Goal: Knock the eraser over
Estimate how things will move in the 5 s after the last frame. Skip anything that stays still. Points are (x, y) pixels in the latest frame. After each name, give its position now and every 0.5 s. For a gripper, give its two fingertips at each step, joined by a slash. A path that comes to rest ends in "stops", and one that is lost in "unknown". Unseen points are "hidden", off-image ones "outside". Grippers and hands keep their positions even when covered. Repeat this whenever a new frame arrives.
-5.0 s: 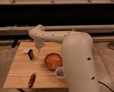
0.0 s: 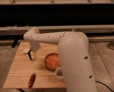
robot's right gripper: (39, 50)/(33, 59) (39, 50)/(33, 60) (39, 50)/(33, 60) (39, 51)/(33, 61) (39, 51)/(33, 61) (39, 52)/(33, 62) (39, 52)/(33, 62) (39, 52)/(33, 62) (38, 55)/(32, 65) (35, 57)/(31, 67) (36, 56)/(31, 67)

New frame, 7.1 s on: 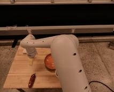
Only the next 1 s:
black rectangular eraser: hidden (30, 55) (26, 57)
robot's right gripper: (36, 56)/(31, 66) (30, 55)/(27, 65) (26, 55)/(23, 65)

